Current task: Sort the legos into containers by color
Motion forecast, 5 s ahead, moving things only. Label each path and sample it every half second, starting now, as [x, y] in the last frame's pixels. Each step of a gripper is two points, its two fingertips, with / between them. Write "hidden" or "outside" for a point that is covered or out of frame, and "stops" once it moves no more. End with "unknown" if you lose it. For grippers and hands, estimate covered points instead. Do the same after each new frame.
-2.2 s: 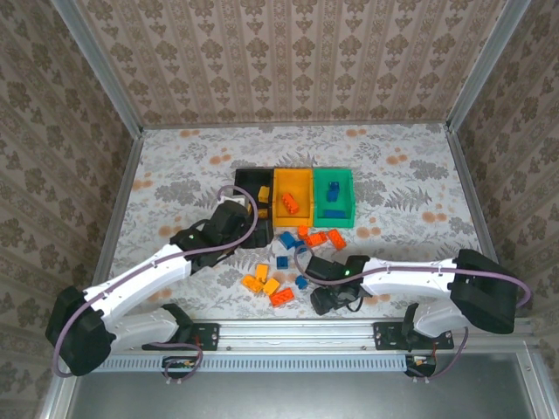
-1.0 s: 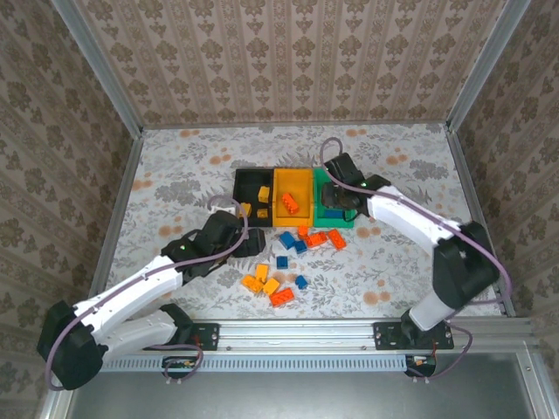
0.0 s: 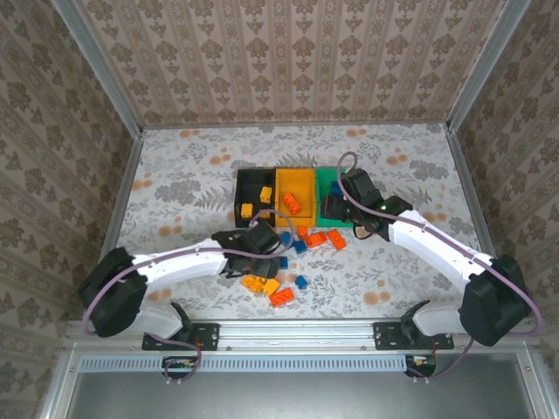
yellow brick: [262, 272] hidden hidden hidden [263, 206] stops
square blue brick: [282, 262] [282, 262] [282, 262] [282, 262] [282, 262] hidden hidden hidden hidden [323, 203] hidden
robot's left gripper: [250, 260]/[271, 266] [258, 269]/[269, 273] [241, 213]/[251, 213] [246, 188]/[257, 188] [248, 181]/[275, 183] [218, 220]/[250, 218] [207, 235]/[238, 231] [206, 235]/[238, 231] [212, 239]/[244, 236] [215, 242]/[246, 240] [232, 261]/[260, 265]
robot's right gripper: [327, 205]/[348, 207] [328, 203]/[350, 205] [330, 206]/[351, 208] [331, 208]/[352, 211] [325, 213]/[346, 214] [278, 257]/[298, 250] [275, 261]/[289, 256] [279, 252]/[288, 249] [332, 190]/[341, 191] [327, 186]/[345, 188] [321, 200]/[343, 200]

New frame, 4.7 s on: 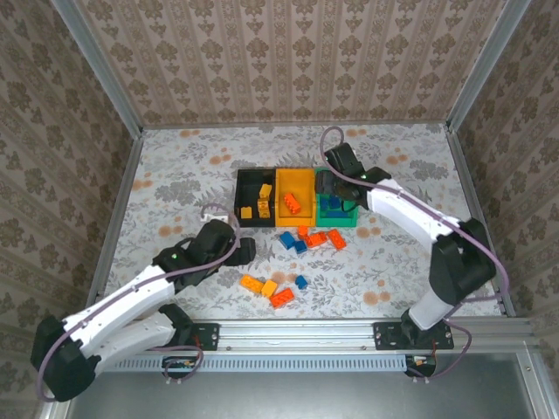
square yellow brick: [269, 288] [269, 288] [269, 288] [269, 288] hidden hidden hidden [252, 195] hidden [251, 192] [251, 192]
robot's left gripper: [218, 245]/[249, 245] [244, 271]/[271, 279] [263, 276]/[279, 286] [265, 280]/[276, 287] [265, 268]/[273, 272] [242, 194]/[252, 194] [248, 181]/[260, 181] [246, 172]/[276, 172] [242, 219]/[273, 222] [229, 235]/[260, 235] [228, 236]/[259, 236]
robot's right gripper: [322, 183]/[343, 185] [323, 211]/[344, 212] [328, 216]/[349, 217] [329, 216]/[351, 216] [331, 214]/[353, 215] [333, 215]/[355, 217] [333, 215]/[355, 216] [320, 228]/[342, 227] [297, 277]/[315, 268] [297, 283]/[309, 277] [296, 284]/[313, 275]

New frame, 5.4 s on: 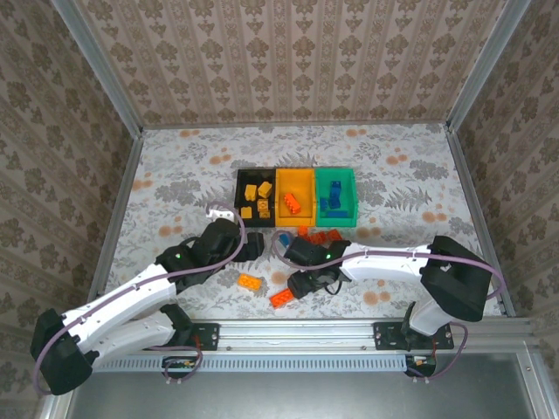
long yellow brick: [250, 282] [250, 282] [250, 282] [250, 282] [250, 282] hidden hidden hidden hidden hidden [259, 195]
robot's left gripper: [226, 238]/[257, 238] [225, 240]/[256, 240] [224, 240]/[255, 239] [222, 243]/[253, 242] [221, 247]/[252, 246] [232, 273]/[261, 282] [237, 280]/[262, 289] [240, 277]/[259, 284] [236, 223]/[256, 225] [237, 187]/[256, 186] [247, 179]/[271, 180]
robot's right gripper: [297, 288]/[312, 279] [302, 288]/[311, 283] [328, 224]/[339, 223] [329, 197]/[340, 198] [322, 187]/[342, 189] [328, 211]/[349, 212] [329, 207]/[349, 208] [329, 208]/[350, 209] [331, 213]/[352, 214] stops

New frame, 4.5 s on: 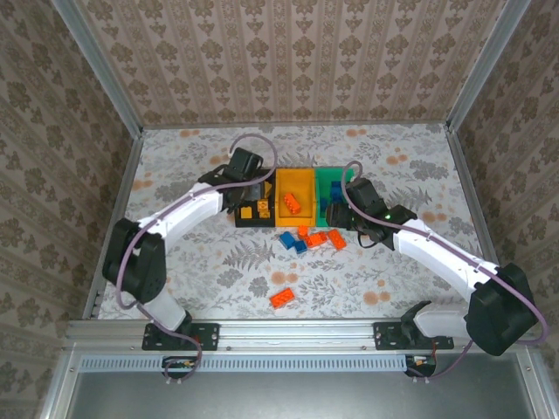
long orange brick: [281, 298] [281, 298] [281, 298] [281, 298] [281, 298] [281, 297] [287, 281] [308, 230] hidden hidden [300, 188]
robot's left gripper: [237, 186]/[256, 186] [247, 179]/[271, 180] [246, 170]/[278, 171] [214, 215]/[247, 214] [189, 235]/[221, 230] [190, 239]/[222, 234] [197, 239]/[229, 234] [211, 243]/[241, 239] [219, 242]/[250, 240] [239, 238]/[267, 241] [273, 230]/[295, 238]
robot's right gripper: [332, 213]/[353, 215] [333, 211]/[354, 213] [325, 221]/[347, 222] [280, 291]/[301, 274] [264, 303]/[281, 283] [284, 316]/[295, 299] [288, 302]/[293, 294] [307, 224]/[316, 221] [295, 193]/[306, 191] [297, 188]/[320, 187] [318, 203]/[342, 204]

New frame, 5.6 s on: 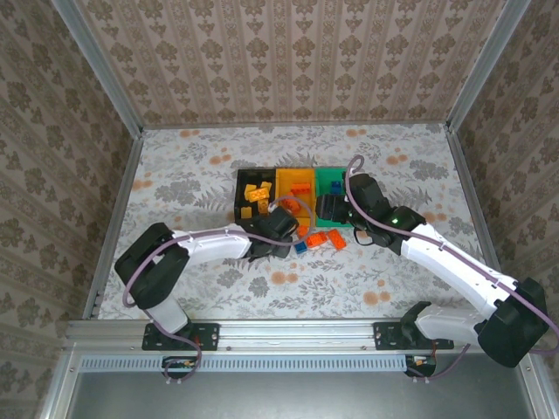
robot's left gripper: [272, 239]/[284, 243] [267, 244]/[281, 248] [292, 228]/[302, 232] [322, 185]/[334, 188] [318, 179]/[341, 185] [271, 201]/[301, 208] [242, 228]/[272, 230] [239, 230]/[269, 231] [237, 235]/[267, 236] [233, 245]/[262, 246] [232, 247]/[262, 248]
robot's right gripper: [321, 202]/[345, 203] [321, 202]/[346, 203] [341, 203]/[366, 207] [356, 212]/[381, 218] [354, 213]/[379, 219] [337, 241]/[360, 242] [331, 242]/[351, 240] [330, 243]/[343, 241] [338, 252]/[347, 251] [303, 219]/[312, 217] [285, 193]/[299, 191]

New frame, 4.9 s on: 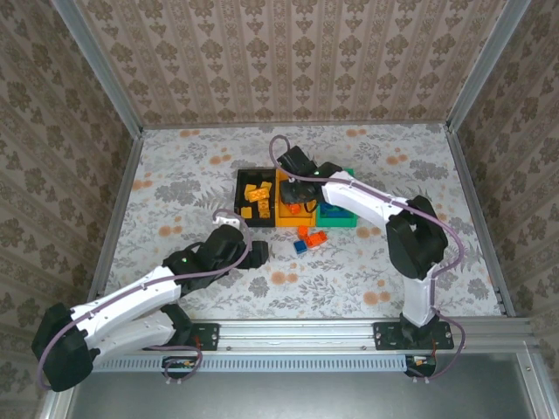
square blue brick: [300, 247] [300, 247] hidden hidden hidden hidden hidden hidden hidden [330, 200] [330, 201]
robot's left gripper: [232, 246]/[262, 246] [236, 247]/[265, 250] [281, 240]/[304, 251] [288, 240]/[308, 255] [297, 242]/[308, 251] [292, 251]/[300, 257] [279, 240]/[288, 244] [247, 201]/[257, 200] [303, 175]/[312, 176] [328, 180]/[347, 185] [305, 186]/[332, 194]
robot's right gripper: [287, 194]/[296, 193] [283, 190]/[305, 187] [317, 204]/[341, 204] [331, 203]/[355, 206] [336, 200]/[360, 203] [338, 201]/[363, 204] [340, 200]/[364, 205] [341, 199]/[365, 204] [348, 203]/[372, 209] [354, 207]/[379, 213] [354, 210]/[379, 216]

